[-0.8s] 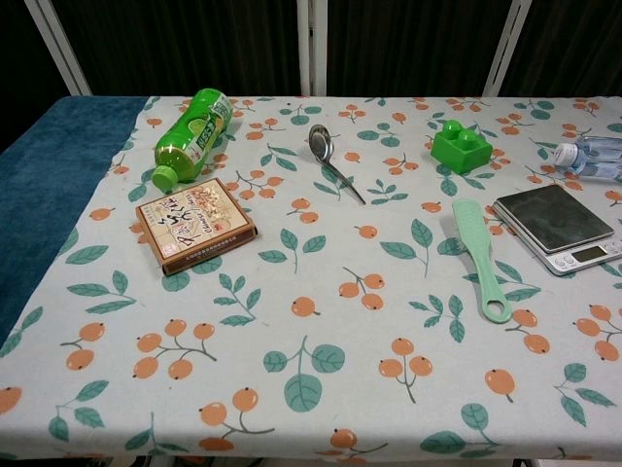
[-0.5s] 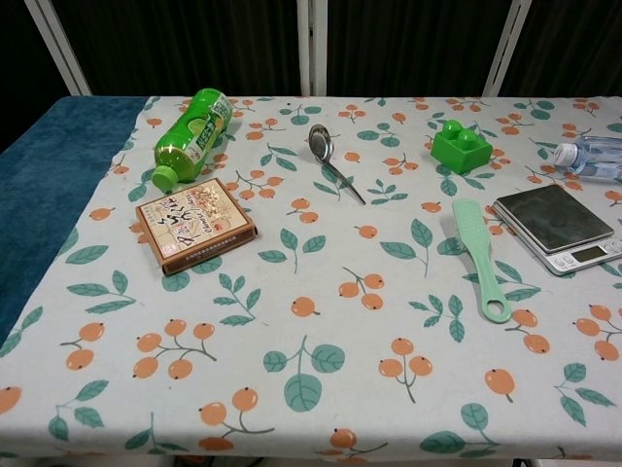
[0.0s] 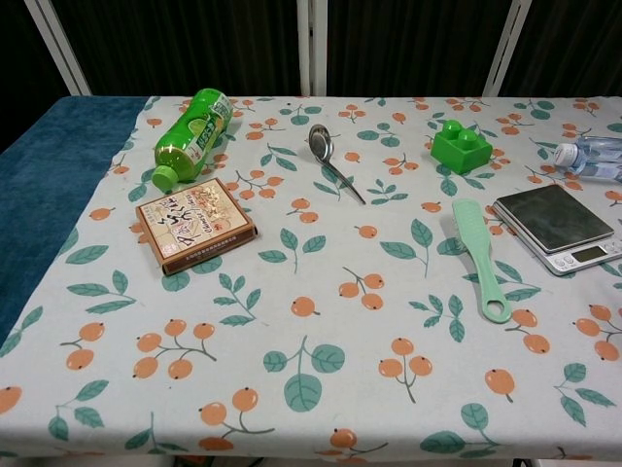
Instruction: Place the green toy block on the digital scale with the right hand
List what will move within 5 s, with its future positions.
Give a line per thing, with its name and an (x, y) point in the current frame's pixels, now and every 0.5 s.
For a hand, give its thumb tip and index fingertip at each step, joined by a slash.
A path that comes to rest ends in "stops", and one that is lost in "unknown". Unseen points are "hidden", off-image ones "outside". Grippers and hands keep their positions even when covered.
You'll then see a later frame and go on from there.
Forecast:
right robot hand: outside (620, 268)/(590, 237) (620, 280)/(574, 252) (620, 287)/(561, 263) (620, 286)/(559, 264) (620, 284)/(561, 261) (617, 239)/(569, 190) (582, 158)/(542, 74) (498, 156)/(460, 85) (477, 168)/(439, 108) (479, 166)/(444, 121)

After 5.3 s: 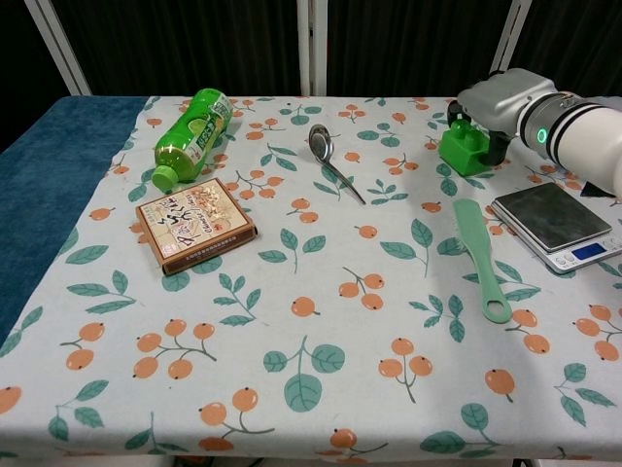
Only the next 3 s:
green toy block: (466, 149) (496, 121) (567, 158) (567, 190) (565, 201) (570, 205) (570, 205)
right robot hand: (482, 160)/(451, 124) (515, 136)/(477, 92) (594, 173)/(547, 129) (591, 205)/(546, 163) (590, 215)/(536, 158) (597, 218)/(532, 138) outside

